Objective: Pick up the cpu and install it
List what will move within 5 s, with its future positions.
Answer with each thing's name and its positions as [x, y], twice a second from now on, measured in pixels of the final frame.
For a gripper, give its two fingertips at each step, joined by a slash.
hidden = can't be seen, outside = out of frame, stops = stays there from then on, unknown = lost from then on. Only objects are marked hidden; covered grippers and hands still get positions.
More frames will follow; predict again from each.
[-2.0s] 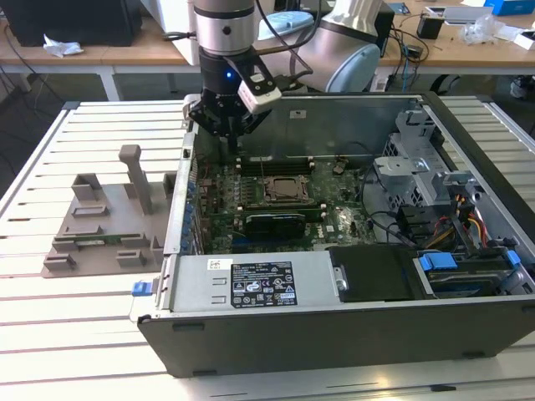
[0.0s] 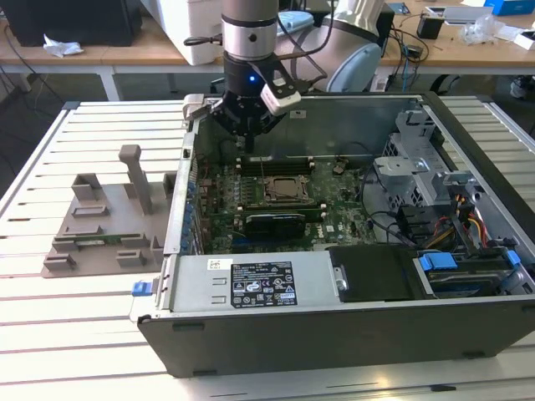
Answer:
hooked metal CPU socket lever: [262, 168] [270, 168] [280, 169] [280, 169] [280, 169] [280, 169] [280, 169] [281, 170] stops
black robot gripper: [247, 153]/[252, 153] [257, 155]/[261, 155] [263, 157]/[267, 157] [265, 161]/[269, 161] [268, 163]/[273, 163] [270, 164]/[274, 164] [273, 165]/[277, 165] [277, 167]/[281, 167] [282, 170]/[286, 170] [285, 173]/[289, 173] [287, 170]/[292, 170]

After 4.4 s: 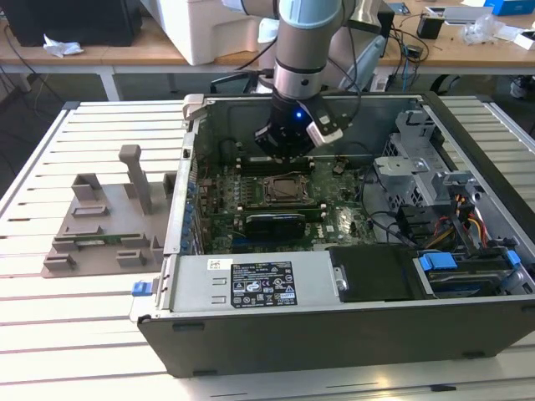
black robot gripper: [284, 173]/[288, 173] [287, 171]/[291, 171] [288, 164]/[292, 164] [288, 159]/[293, 159] [288, 155]/[293, 155] [285, 154]/[289, 154] [282, 155]/[286, 155] [279, 160]/[283, 160] [277, 164]/[281, 164] stops

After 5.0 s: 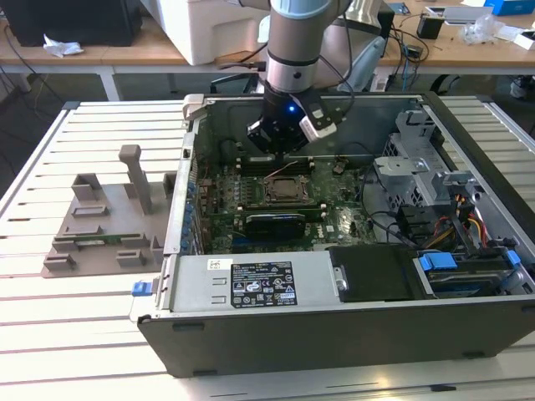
black robot gripper: [277, 168]/[281, 168] [283, 169]/[287, 169] [287, 171]/[292, 171] [289, 173]/[293, 173] [291, 175]/[295, 175] [293, 178]/[297, 178] [294, 180]/[298, 180] stops

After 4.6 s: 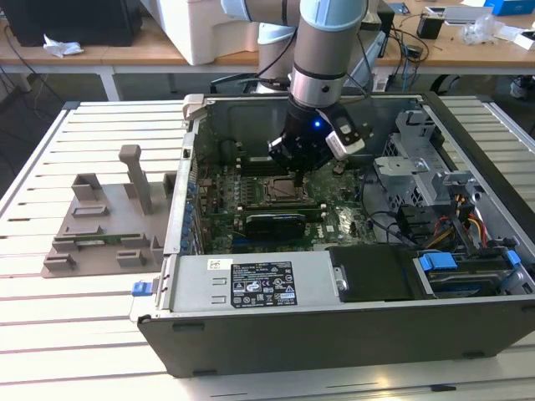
black robot gripper: [296, 186]/[300, 186] [297, 182]/[301, 182] [298, 177]/[302, 177] [299, 172]/[303, 172] [299, 174]/[303, 174] [299, 180]/[303, 180] [296, 187]/[300, 187] [288, 197]/[292, 197] [282, 202]/[287, 202] [279, 206]/[283, 206] [286, 204]/[290, 204]

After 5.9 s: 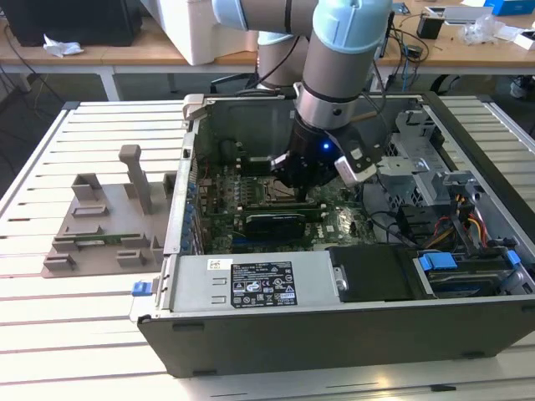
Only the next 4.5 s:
black robot gripper: [298, 202]/[303, 202] [286, 204]/[290, 204] [274, 205]/[278, 205] [265, 206]/[269, 206] [259, 206]/[263, 206] [259, 205]/[263, 205] [261, 203]/[265, 203] [265, 199]/[269, 199] [278, 196]/[282, 196] [286, 195]/[290, 195]

